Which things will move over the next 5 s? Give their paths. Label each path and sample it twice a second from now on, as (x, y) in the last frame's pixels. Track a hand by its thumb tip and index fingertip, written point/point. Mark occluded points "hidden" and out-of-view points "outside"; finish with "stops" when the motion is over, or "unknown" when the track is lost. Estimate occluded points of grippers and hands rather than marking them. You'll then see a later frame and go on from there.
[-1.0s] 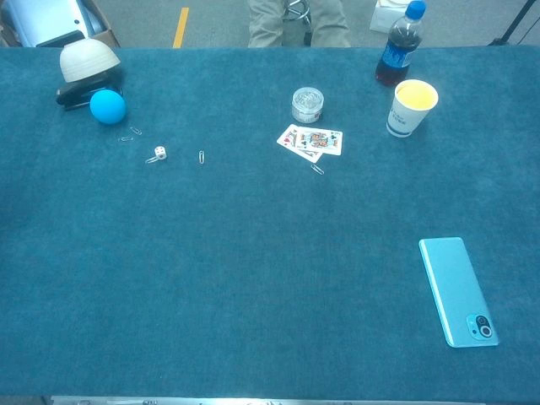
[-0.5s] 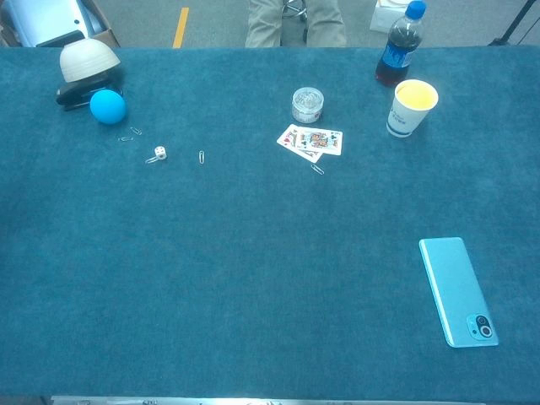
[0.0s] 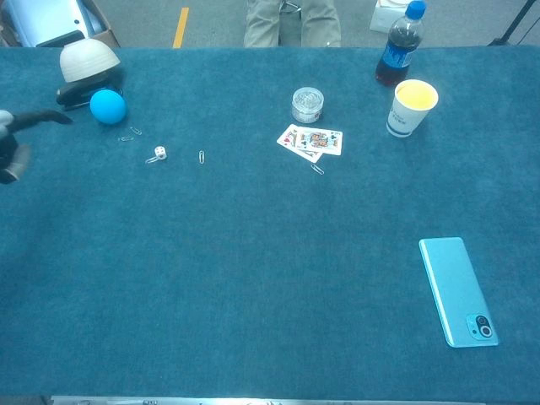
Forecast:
small white die: (160, 153) (160, 153) (160, 153) (160, 153) (160, 153) (159, 149) (157, 146) (157, 145) (156, 144) (154, 138) (153, 137)
five-fingered robot hand: (25, 146)/(72, 121) (72, 160)/(117, 146) (111, 169)/(151, 159) (129, 170)/(166, 162) (133, 164)/(170, 156) (126, 157)/(162, 150) (121, 149)/(158, 142) (126, 157)/(162, 149) (123, 153)/(159, 146) (118, 142)/(154, 136) (111, 127)/(146, 118)

